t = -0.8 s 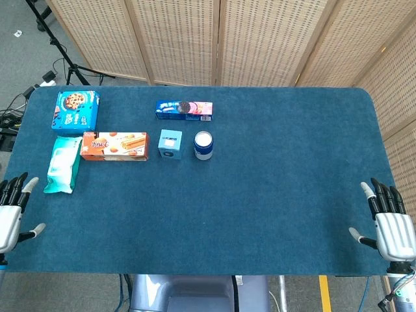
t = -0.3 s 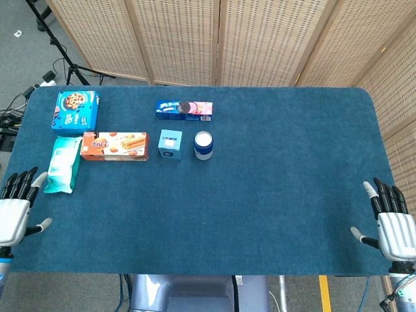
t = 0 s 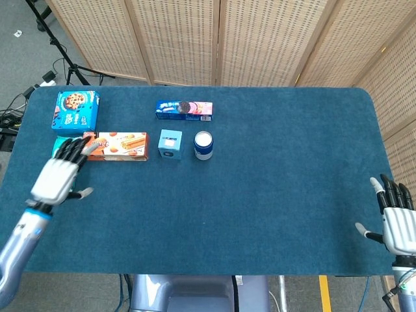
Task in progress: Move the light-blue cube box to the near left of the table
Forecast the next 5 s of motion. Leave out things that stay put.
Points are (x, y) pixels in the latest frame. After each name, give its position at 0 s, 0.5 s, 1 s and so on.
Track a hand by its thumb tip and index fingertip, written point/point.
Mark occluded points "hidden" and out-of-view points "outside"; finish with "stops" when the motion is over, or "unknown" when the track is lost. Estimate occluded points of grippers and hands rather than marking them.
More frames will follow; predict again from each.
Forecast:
light-blue cube box: (170, 144) (170, 144) (170, 144) (172, 143) (150, 156) (116, 175) (113, 203) (113, 203) (115, 205) (117, 213) (118, 215)
left robot hand: (92, 189)/(98, 144) (138, 165)/(150, 124) (161, 154)/(173, 121) (166, 152)/(175, 125) (142, 167)/(150, 139) (109, 188)/(116, 159) (107, 217)/(115, 184) (100, 223)/(107, 179) (108, 220)/(113, 186) (112, 223)/(119, 196) (112, 219)/(123, 191)
right robot hand: (357, 224)/(371, 179) (363, 220)/(380, 175) (367, 219)/(385, 175) (368, 219)/(386, 174) (363, 220)/(379, 176) (359, 222)/(374, 177) stops

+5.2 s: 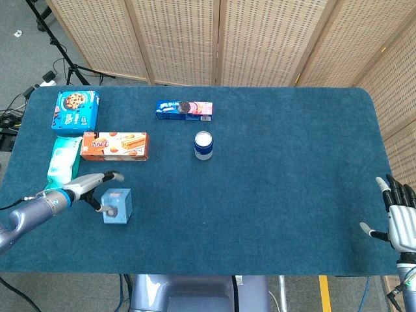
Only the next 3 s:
light-blue cube box: (117, 206) (120, 190) (120, 190) (120, 191) (118, 198) (112, 215) (113, 208)
left robot hand: (111, 209)/(123, 179) (109, 202)/(122, 164) (105, 207)/(119, 170) (109, 201)/(120, 174) (105, 207)/(118, 179) (101, 219)/(114, 193) (106, 210)/(120, 177)

